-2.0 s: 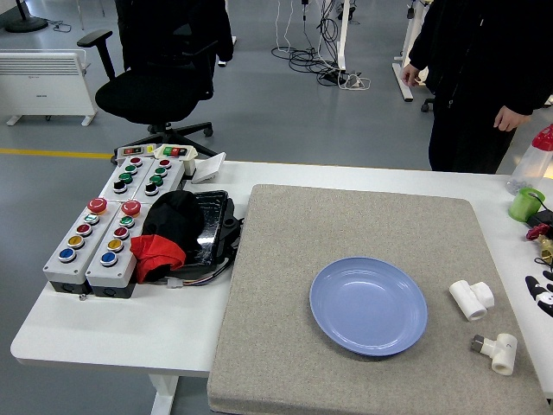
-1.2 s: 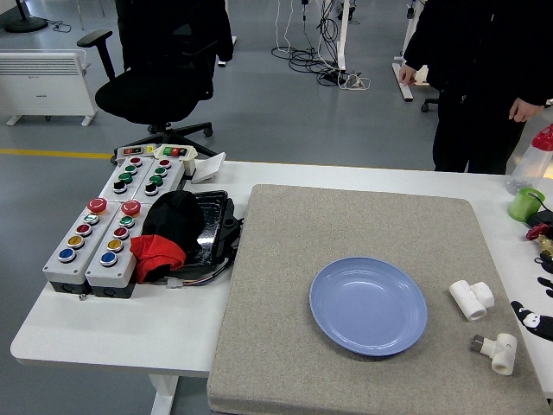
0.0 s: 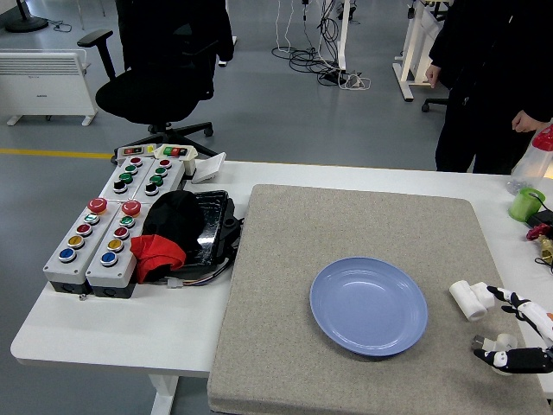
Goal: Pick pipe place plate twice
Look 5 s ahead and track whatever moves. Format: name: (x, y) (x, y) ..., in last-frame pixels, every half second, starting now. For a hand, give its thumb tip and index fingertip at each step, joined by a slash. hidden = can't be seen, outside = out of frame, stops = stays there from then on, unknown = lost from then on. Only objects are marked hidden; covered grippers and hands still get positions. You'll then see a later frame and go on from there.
white pipe tee with metal valve: (497, 352) (497, 352) (497, 352) (499, 345) (467, 296) (358, 292) (345, 302) stops
five-fingered robot hand: (474, 351)/(487, 288) (485, 363)/(493, 301) (484, 368)/(490, 313) (490, 363)/(490, 324) (461, 316)/(461, 278) (356, 312)/(349, 278) (345, 319)/(337, 274) (367, 306)/(371, 248) (441, 294)/(453, 238) (459, 315)/(468, 265) (462, 308)/(465, 271)
human hand on the left: (433, 86)/(429, 85) (428, 79)/(421, 79) (486, 61)/(478, 67) (472, 66)/(467, 71) (464, 63)/(460, 67) (465, 68)/(460, 73) (475, 76)/(470, 81) (468, 70)/(463, 75) (456, 54)/(451, 57) (461, 43)/(456, 48) outside

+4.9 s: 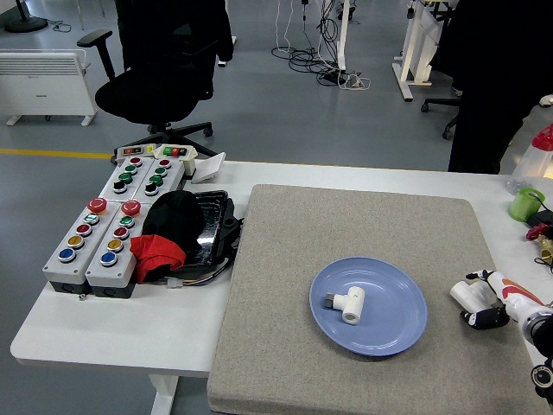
plain white pipe tee: (473, 298) (472, 270) (421, 268) (392, 288) (388, 313) stops
five-fingered robot hand: (461, 314)/(467, 276) (462, 286)/(460, 252) (411, 286)/(405, 249) (387, 306)/(376, 268) (389, 306)/(386, 260) (412, 255)/(428, 205) outside outside outside outside outside
human hand on the left: outside outside outside outside outside (470, 58)/(464, 67) (481, 73)/(475, 87) (476, 72)/(469, 84) (445, 85)/(440, 94) (391, 148)/(382, 160) (408, 280)/(377, 314)
human hand on the right: outside outside outside outside outside outside outside outside outside (519, 15)/(514, 19) (509, 43)/(511, 50)

